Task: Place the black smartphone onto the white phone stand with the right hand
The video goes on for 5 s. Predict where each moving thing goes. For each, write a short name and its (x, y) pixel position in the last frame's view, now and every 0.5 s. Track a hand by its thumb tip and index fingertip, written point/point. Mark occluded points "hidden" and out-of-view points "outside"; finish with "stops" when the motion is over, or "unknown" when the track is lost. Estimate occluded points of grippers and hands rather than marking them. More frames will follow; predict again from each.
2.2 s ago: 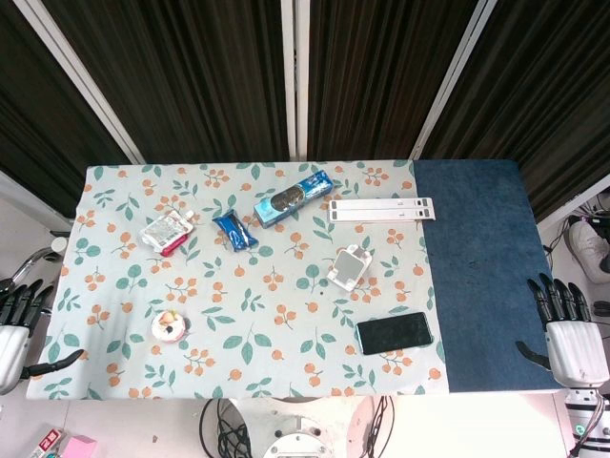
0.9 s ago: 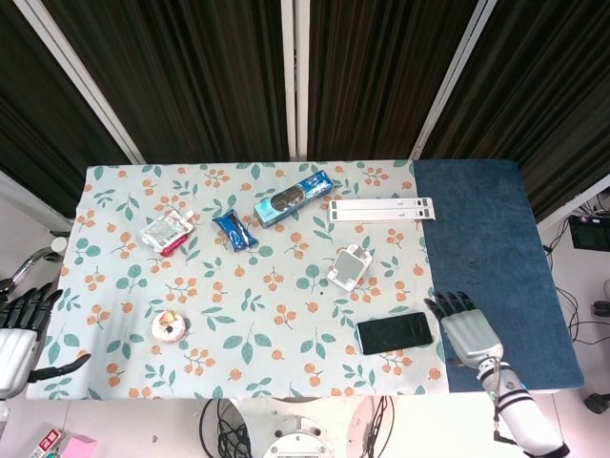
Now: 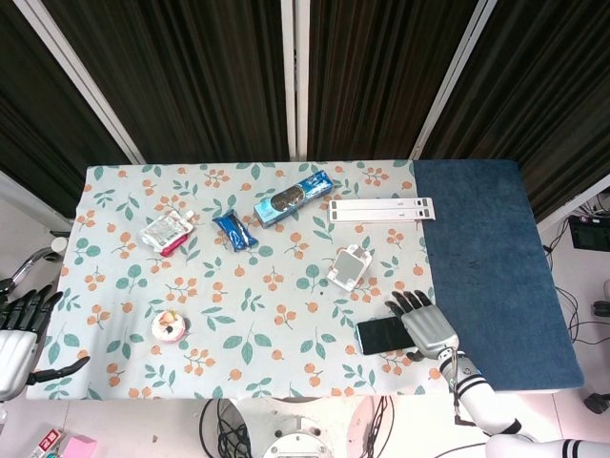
black smartphone: (394, 333) (394, 333) (394, 333) (394, 332) (396, 326) (400, 311) (402, 274) (394, 247) (366, 244) (360, 250) (357, 254)
right robot hand: (407, 354)/(386, 302) (406, 353)/(388, 308) (406, 351)/(390, 311) (406, 349)/(391, 311) (409, 342)/(394, 305) (413, 328)/(398, 291) (418, 289)/(391, 258) (406, 262)/(352, 251) (386, 254)/(331, 243) (382, 257)/(330, 247) (379, 260)/(330, 246)

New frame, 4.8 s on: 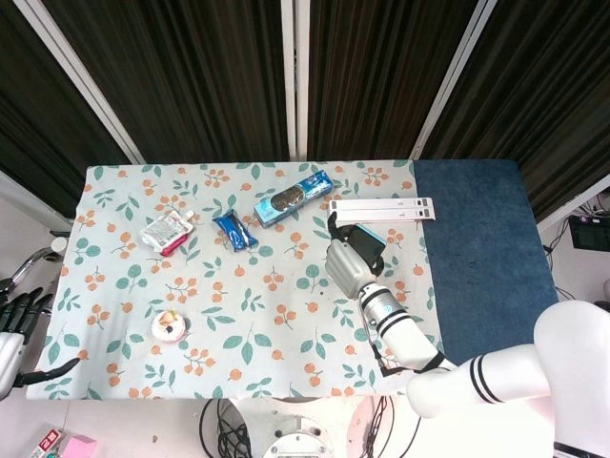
right robot hand: (380, 259)/(331, 246) (376, 261)/(330, 246) (373, 263)/(329, 246) (372, 263)/(328, 246) (372, 263)/(329, 246) (371, 261)/(328, 244) (372, 261)/(329, 244) (375, 261)/(330, 244) (377, 262)/(318, 243) (378, 262)/(312, 237) (419, 271)/(374, 228)

